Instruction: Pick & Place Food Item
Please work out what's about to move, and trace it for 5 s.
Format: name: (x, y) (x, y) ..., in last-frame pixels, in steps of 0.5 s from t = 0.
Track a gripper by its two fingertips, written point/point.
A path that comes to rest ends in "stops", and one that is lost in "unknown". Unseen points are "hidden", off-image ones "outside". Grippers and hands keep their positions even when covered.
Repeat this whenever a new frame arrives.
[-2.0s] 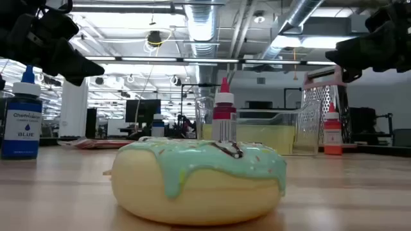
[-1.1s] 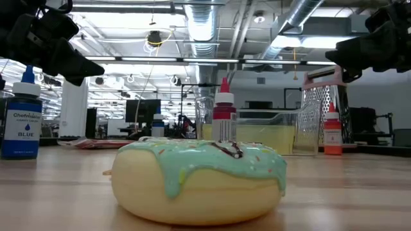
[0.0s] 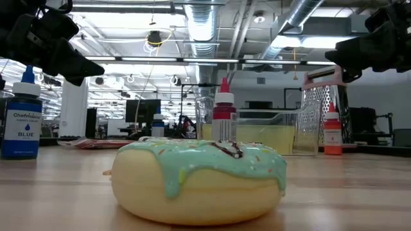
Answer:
robot's left gripper: (105, 72)/(104, 72) (105, 70)/(105, 70) (110, 51)/(110, 51) (110, 5)/(110, 4) outside outside outside stops
robot's right gripper: (337, 48)/(328, 55) (330, 48)/(323, 56) (343, 16)/(332, 31) (336, 10)/(328, 25) (330, 58)/(332, 62) (331, 78)/(338, 78) (334, 98)/(345, 99) (325, 111)/(335, 110) (324, 113)/(333, 112) (325, 114)/(333, 113) (331, 122)/(339, 121)

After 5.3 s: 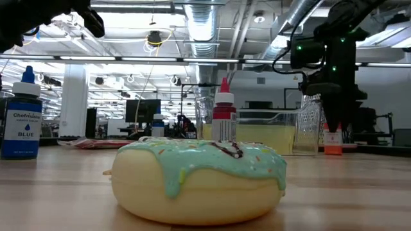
orange food coloring bottle: (333, 131) (332, 131) (332, 131) (325, 113) (307, 87) (289, 95) (280, 110) (275, 114) (280, 130) stops
robot's right gripper: (331, 130)/(339, 130) (327, 123)/(336, 123) (326, 123)/(332, 123) (317, 109)/(322, 109) (298, 60)/(303, 63) (282, 90)/(286, 92) (276, 103)/(280, 103) (273, 106)/(276, 107) (277, 119)/(280, 120) stops

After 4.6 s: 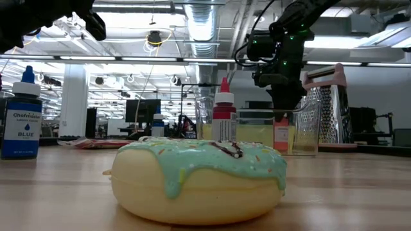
robot's right gripper: (277, 119)/(281, 120) (276, 120)/(283, 120) (276, 120)/(283, 120) (274, 109)/(280, 109) (265, 54)/(268, 66) (279, 76)/(269, 82) (244, 85)/(240, 92) (233, 87)/(229, 96) (231, 86)/(226, 94) (228, 94)/(224, 101) (229, 104)/(224, 110)

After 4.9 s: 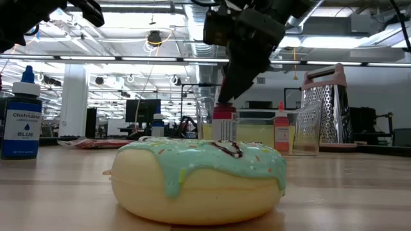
red food coloring bottle: (224, 119) (223, 101) (223, 83) (250, 75) (258, 105) (258, 116) (259, 119) (259, 122) (258, 127) stops
robot's right gripper: (228, 104)/(223, 109) (226, 106)/(223, 109) (224, 69)/(224, 71) (252, 67)/(255, 68) (255, 96)/(257, 97) (253, 103)/(256, 104) (253, 107)/(256, 108) (257, 112)/(259, 113) (253, 115)/(256, 116) (252, 115)/(256, 116) (249, 105)/(254, 106)

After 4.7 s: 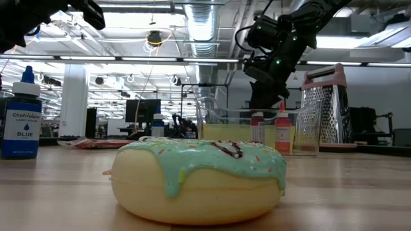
robot's right gripper: (249, 112)/(254, 113) (243, 90)/(247, 92) (241, 38)/(241, 44) (280, 32)/(276, 41) (390, 51)/(379, 64) outside outside outside outside outside outside

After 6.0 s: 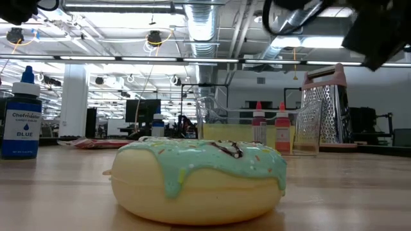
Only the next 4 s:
robot's right gripper: outside outside outside outside outside outside outside outside (292, 94)/(294, 123)

